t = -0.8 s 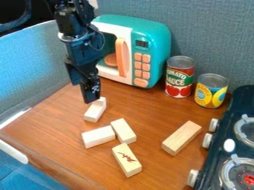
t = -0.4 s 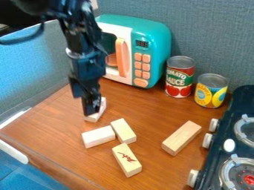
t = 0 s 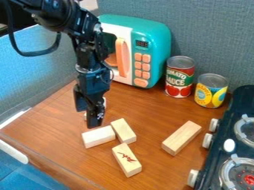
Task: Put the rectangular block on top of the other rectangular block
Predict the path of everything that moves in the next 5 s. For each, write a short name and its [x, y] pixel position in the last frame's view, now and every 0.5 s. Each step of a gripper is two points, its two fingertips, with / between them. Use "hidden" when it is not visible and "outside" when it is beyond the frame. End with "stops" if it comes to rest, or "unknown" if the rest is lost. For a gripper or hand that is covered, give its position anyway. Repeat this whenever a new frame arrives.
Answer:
plain pale rectangular wooden block: [98, 137] [98, 137] [98, 137] [98, 137] [98, 137] [98, 137] [98, 136] [98, 126] [102, 98] [122, 102] [116, 117]
black robot gripper: [82, 110]/[94, 127] [81, 119]/[95, 135] [96, 115]/[108, 134] [92, 116]/[104, 132] [92, 120]/[104, 137] [92, 125]/[105, 141] [93, 127]/[104, 142] [96, 119]/[105, 132] [100, 91]/[108, 103] [120, 96]/[128, 107] [113, 111]/[121, 123]

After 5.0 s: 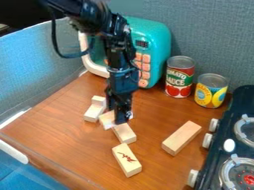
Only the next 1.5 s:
plain pale rectangular wooden block: [116, 117] [115, 122] stops
black robot gripper: [113, 111]/[121, 123] [112, 116]/[121, 128] [112, 117]/[123, 130] [112, 105]/[126, 121]

